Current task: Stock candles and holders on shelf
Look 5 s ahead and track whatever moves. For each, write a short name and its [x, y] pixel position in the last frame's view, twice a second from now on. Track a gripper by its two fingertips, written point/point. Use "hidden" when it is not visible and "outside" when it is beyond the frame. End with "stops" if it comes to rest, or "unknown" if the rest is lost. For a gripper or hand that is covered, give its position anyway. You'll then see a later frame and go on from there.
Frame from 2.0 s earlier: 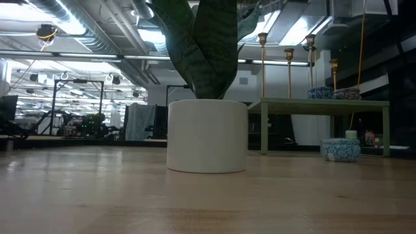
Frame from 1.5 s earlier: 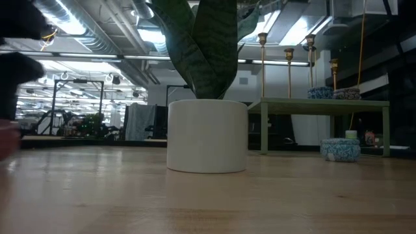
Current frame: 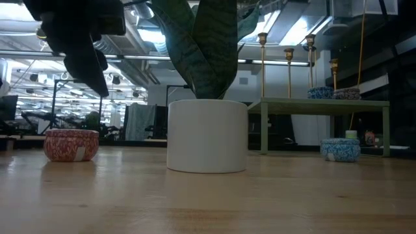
red patterned candle tin: [72, 145] [72, 145] [72, 145] [72, 145] [72, 145] [72, 144] [73, 143] [97, 82] [122, 21] hidden hidden
robot's left gripper: [106, 95]/[99, 80] [119, 71]/[121, 46] [129, 55]/[125, 27] [122, 68]/[119, 42] [97, 103]/[88, 89] [88, 132]/[72, 135] [79, 143]/[72, 146] [100, 104]/[102, 94] [124, 41]/[125, 8] [148, 2]/outside outside

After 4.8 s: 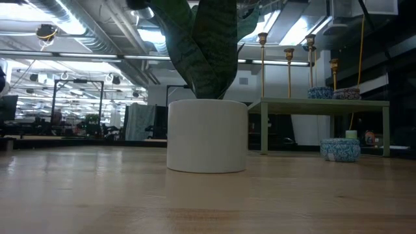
red patterned candle tin: hidden hidden hidden hidden hidden [281, 65] [283, 81] [278, 86] [275, 89] stops
robot's right gripper: outside outside outside outside [273, 27]/[275, 26] [278, 67]/[282, 62] [283, 85]/[287, 78] [274, 85]/[282, 77] [263, 84]/[275, 79] [250, 63]/[257, 64] [253, 70]/[253, 70]

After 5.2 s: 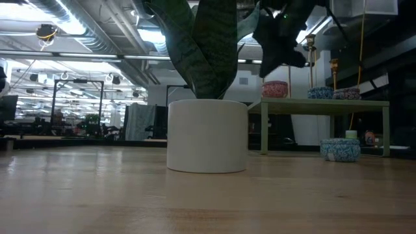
red patterned candle tin: [275, 90] [283, 92] [289, 93] [289, 92] [301, 93] stops
robot's left gripper: outside [181, 1]/outside [181, 1]/outside [182, 4]/outside [182, 4]/outside [182, 4]/outside [192, 14]/outside [200, 5]/outside [200, 6]/outside [196, 8]/outside [190, 8]/outside
robot's right gripper: [261, 77]/[261, 77] [278, 86]/[278, 86] [289, 90]/[289, 90] [277, 89]/[277, 89] [281, 86]/[282, 86] [264, 32]/[265, 32] outside outside outside stops

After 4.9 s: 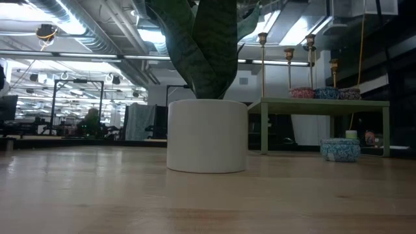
robot's left gripper: [192, 8]/outside [170, 23]/[170, 22] [191, 28]/[191, 28] [197, 23]/[197, 22] [199, 21]/[199, 20] [200, 15]/[200, 15] [202, 12]/[202, 12] [205, 11]/[205, 10] [205, 13]/[205, 12] stops
robot's right gripper: outside outside outside outside [316, 12]/[312, 27] [329, 44]/[325, 49] [356, 122]/[348, 121] [347, 128]/[338, 124] [332, 130]/[333, 130] [332, 141]/[339, 141] [335, 150]/[341, 149]

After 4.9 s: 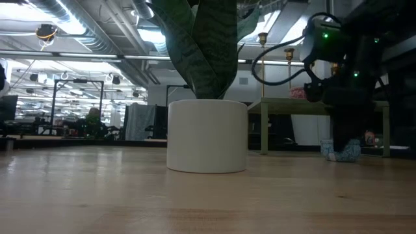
light blue patterned candle tin: [341, 150] [335, 149] [309, 104] [285, 65] [263, 33] [265, 62] [271, 77] [276, 90] stops
robot's left gripper: [204, 14]/[204, 14] [204, 14]/[204, 14] [204, 14]/[204, 14] [199, 2]/[199, 2] outside outside [167, 1]/[167, 1] stops
robot's right gripper: [336, 151]/[343, 150] [330, 148]/[336, 149] [306, 113]/[311, 122] [279, 53]/[284, 68] [257, 25]/[266, 41] [260, 57]/[269, 65] [266, 81]/[276, 84] [271, 93]/[282, 97] [266, 87]/[278, 91] [261, 68]/[274, 76] [251, 32]/[268, 48]

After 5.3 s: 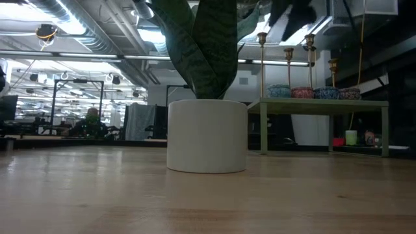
robot's left gripper: outside outside [141, 6]/[141, 6] [124, 30]/[124, 29] [117, 44]/[117, 44] [116, 46]/[116, 46] [111, 58]/[111, 57] [111, 60]/[111, 59] stops
robot's right gripper: [270, 27]/[283, 41] [308, 1]/[300, 37] [348, 38]/[328, 74] [345, 12]/[315, 49] outside/[311, 29] outside/[311, 8] outside outside/[322, 6] outside/[335, 6] [370, 8]/[327, 32] [359, 40]/[326, 54]

